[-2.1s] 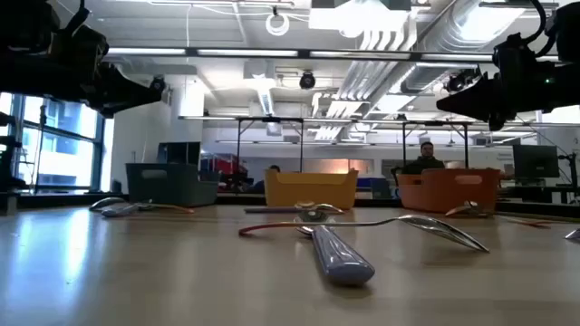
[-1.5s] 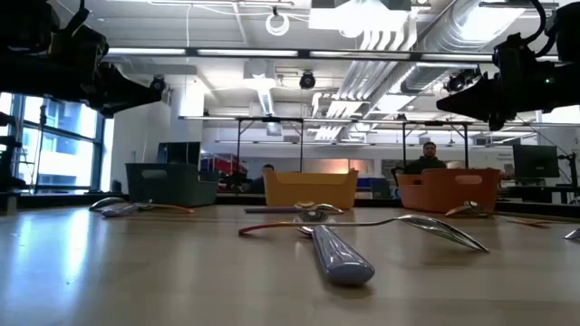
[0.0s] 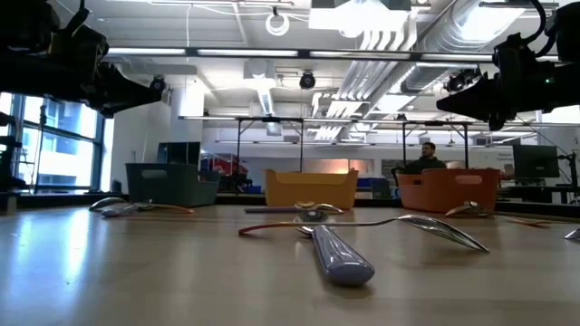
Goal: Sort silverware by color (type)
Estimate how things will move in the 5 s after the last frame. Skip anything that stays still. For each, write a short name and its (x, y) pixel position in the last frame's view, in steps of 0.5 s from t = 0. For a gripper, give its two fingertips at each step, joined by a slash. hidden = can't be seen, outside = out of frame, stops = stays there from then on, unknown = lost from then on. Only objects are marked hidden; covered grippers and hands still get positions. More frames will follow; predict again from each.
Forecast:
small gold spoon: (489, 215) (489, 215) (489, 215) (489, 215) (489, 215) (489, 215) (486, 212) (456, 201) (382, 185) (308, 170) hidden
robot's right gripper: (438, 107)/(438, 107) (438, 106)/(438, 106) (438, 78)/(438, 78) (434, 78)/(434, 78) (439, 146)/(440, 149) (471, 197)/(472, 198) (481, 221)/(481, 219) (461, 193)/(461, 193) (314, 121)/(314, 121) (301, 169)/(301, 169) (302, 186)/(302, 186)

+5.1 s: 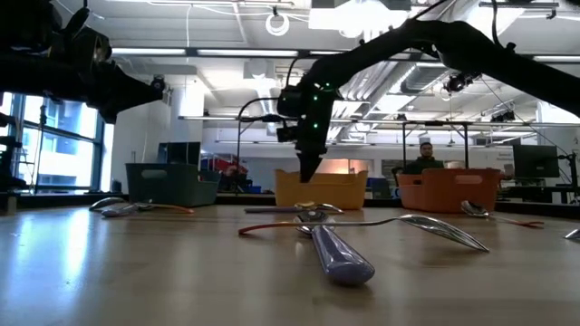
red-handled silver utensil: (139, 206) (139, 206) (139, 206) (139, 206) (139, 206) (139, 206) (131, 206) (150, 175) (178, 130) hidden hidden
robot's left gripper: (162, 95)/(162, 95) (164, 93)/(164, 93) (171, 92)/(171, 92) (208, 107)/(208, 107) (177, 162)/(174, 161) (164, 204)/(158, 206) (153, 215)/(152, 216) (181, 168)/(180, 168) (203, 130)/(203, 130) (193, 171)/(193, 171) (191, 186)/(194, 186)
robot's right gripper: (303, 183)/(304, 183) (290, 137)/(290, 137) (319, 98)/(319, 98) (341, 87)/(341, 87) (341, 86)/(341, 86) (340, 82)/(340, 82) (335, 75)/(335, 75) (335, 72)/(335, 72) (338, 70)/(338, 70) (344, 79)/(344, 79) (344, 81)/(344, 81)

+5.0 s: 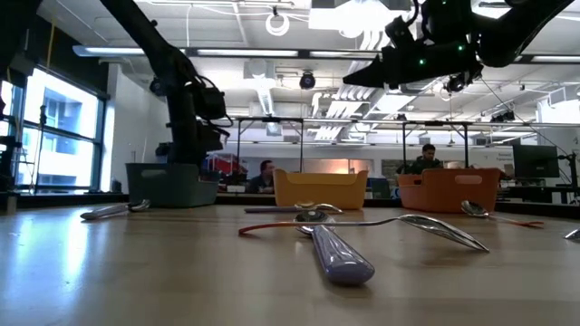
purple-handled spoon: (293, 210) (293, 210) (293, 210) (293, 210) (293, 210) (295, 210) (301, 210) (306, 210) (312, 209) (312, 203) (308, 193)
robot's left gripper: (191, 186)/(194, 186) (201, 161)/(207, 162) (213, 139)/(216, 138) (212, 144)/(213, 143) (217, 136)/(218, 135) stops
robot's right gripper: (344, 81)/(344, 81) (341, 80)/(341, 80) (337, 113)/(337, 114) (335, 170)/(335, 171) (321, 205)/(323, 203) (328, 216)/(329, 214) (334, 212)/(334, 211) (325, 183)/(325, 183) (329, 189)/(331, 190) (327, 213)/(329, 213) (323, 210)/(323, 210)

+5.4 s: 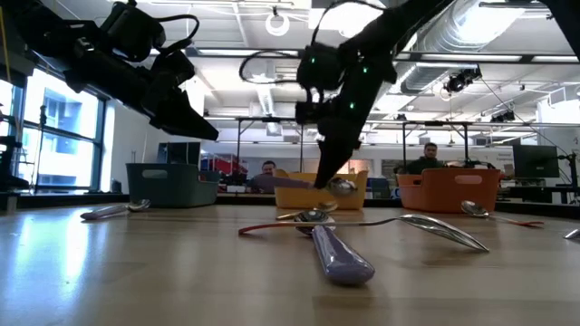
robot's left gripper: (217, 137)/(217, 135) (217, 138)/(217, 136) (216, 139)/(217, 137) (215, 139)/(216, 138) (213, 144)/(214, 143) (220, 132)/(221, 132) (228, 119)/(230, 116) (234, 110)/(236, 108) (270, 131)/(273, 127) (267, 138)/(265, 135) (259, 123)/(248, 113)
robot's right gripper: (319, 185)/(319, 185) (387, 130)/(387, 130) (445, 160)/(445, 160) (441, 182)/(441, 182) (432, 184)/(432, 184) (434, 182)/(443, 183) (388, 129)/(388, 129) (361, 111)/(361, 111) (358, 106)/(358, 106) (351, 89)/(351, 89) (350, 82)/(350, 82)

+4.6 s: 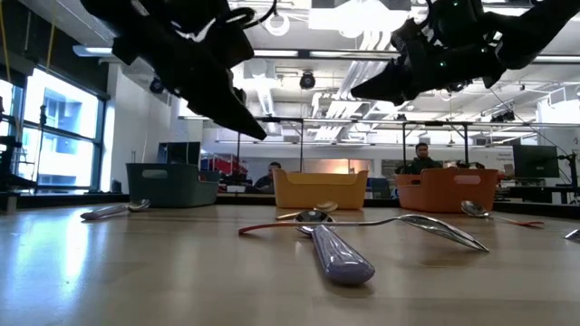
red-handled silver utensil: (372, 227) (372, 227) (372, 227) (367, 226) (336, 205) (261, 133) (189, 125) (181, 154) (182, 169) hidden hidden
robot's left gripper: (263, 137)/(258, 133) (262, 119)/(247, 104) (279, 205)/(267, 204) (278, 239)/(272, 245) (257, 224)/(254, 225) (226, 112)/(226, 111) (161, 124)/(162, 124) (167, 152)/(168, 152) (165, 176)/(167, 176) (173, 162)/(180, 161) (228, 100)/(229, 98)
robot's right gripper: (351, 93)/(351, 93) (354, 85)/(354, 85) (365, 83)/(364, 83) (369, 82)/(369, 83) (369, 82)/(369, 82) (360, 83)/(360, 83) (351, 79)/(351, 79) (352, 88)/(352, 88) (353, 90)/(353, 90) (351, 87)/(351, 87) (368, 126)/(368, 126)

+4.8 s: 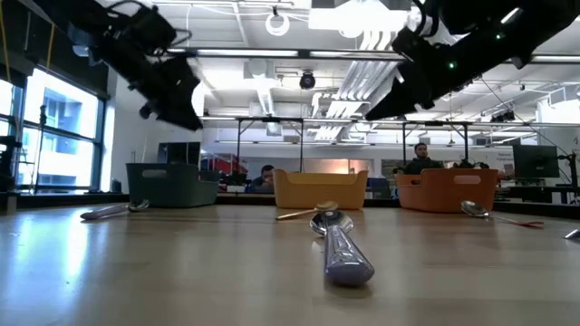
purple-handled silver utensil: (575, 235) (575, 235) (575, 235) (575, 235) (575, 235) (575, 235) (572, 232) (572, 232) (544, 177) (487, 133) (446, 151)
robot's left gripper: (199, 127)/(204, 126) (249, 81)/(249, 81) (253, 100)/(253, 100) (195, 116)/(195, 116) (162, 120)/(162, 120) (157, 137)/(157, 137) (168, 103)/(168, 103) (193, 115)/(193, 115) (198, 96)/(198, 96) (233, 105)/(233, 105) (246, 117)/(246, 117)
robot's right gripper: (366, 119)/(367, 119) (365, 125)/(365, 125) (357, 112)/(357, 113) (359, 116)/(359, 116) (428, 132)/(425, 138) outside outside outside outside (459, 135)/(460, 135) (441, 161)/(442, 161)

